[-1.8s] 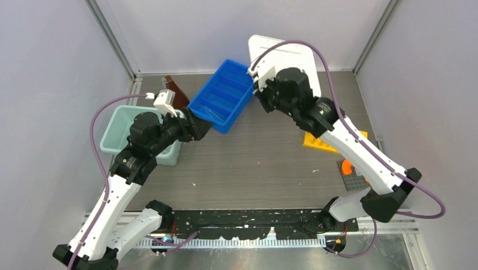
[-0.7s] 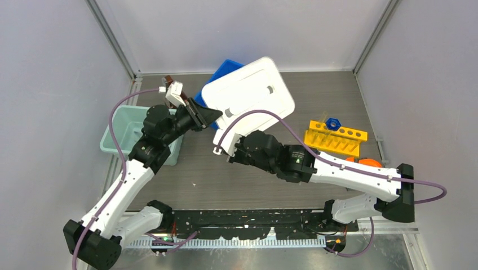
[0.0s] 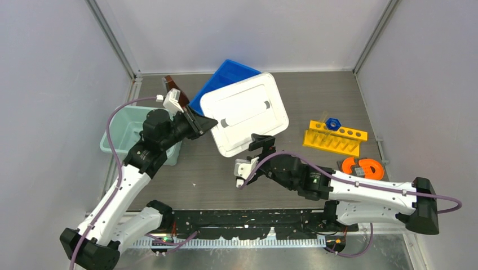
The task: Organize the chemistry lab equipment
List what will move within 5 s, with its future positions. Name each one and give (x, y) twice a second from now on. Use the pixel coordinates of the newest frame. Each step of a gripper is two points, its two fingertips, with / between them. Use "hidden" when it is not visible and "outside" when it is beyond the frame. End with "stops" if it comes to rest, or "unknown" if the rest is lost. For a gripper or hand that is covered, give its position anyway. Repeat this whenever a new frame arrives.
white plastic lid: (244, 114) (243, 116) (245, 114) (248, 113) (242, 136) (238, 151) (230, 151) (224, 141) (209, 116) (196, 104) (189, 103)
robot's left gripper: (215, 122)/(217, 121) (214, 124)/(216, 123) (198, 126)/(208, 127) (198, 123)/(211, 135) (208, 142)/(216, 157) (207, 149)/(215, 163) (209, 152)/(214, 165) (216, 151)/(216, 153) (207, 123)/(208, 123) (193, 112)/(193, 111) (189, 113)/(189, 112)
robot's right gripper: (248, 157)/(251, 135) (242, 141)/(244, 132) (246, 131)/(248, 127) (259, 113)/(262, 109) (253, 149)/(254, 144) (255, 149)/(256, 144) (257, 153)/(256, 148) (250, 128)/(250, 122) (262, 95)/(271, 98) (244, 101)/(248, 112) (227, 103)/(227, 107)

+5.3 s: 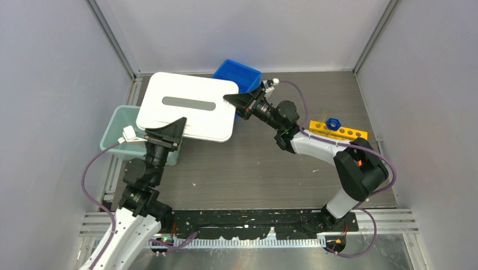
white plastic lid: (187, 106) (187, 79) (164, 97) (137, 123) (139, 129) (141, 128) (143, 129) stops
robot's left gripper: (183, 120)/(184, 117) (164, 136)/(172, 130) (137, 119)/(153, 114) (139, 111)/(160, 108) (134, 117)/(158, 115) (142, 118)/(166, 116) (148, 121)/(172, 117) (149, 125)/(172, 118) (162, 128)/(182, 119) (165, 134)/(182, 122) (163, 134)/(180, 123)
robot's right gripper: (225, 97)/(224, 99) (225, 76)/(224, 78) (200, 85)/(200, 87) (164, 111)/(165, 113) (164, 118)/(165, 120) (167, 115)/(168, 117) (171, 119)/(173, 122) (178, 124)/(181, 129) (189, 126)/(193, 131) (197, 128)/(202, 133) (210, 122)/(218, 124)

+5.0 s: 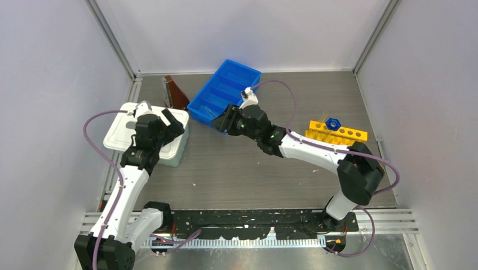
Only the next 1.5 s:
robot's left gripper: (163, 134)/(180, 124) (178, 122)/(196, 119) (196, 127)/(210, 133) (196, 128)/(210, 137)
robot's right gripper: (212, 122)/(222, 123) (247, 111)/(268, 112) (298, 120)/(320, 123) (302, 131)/(324, 134)

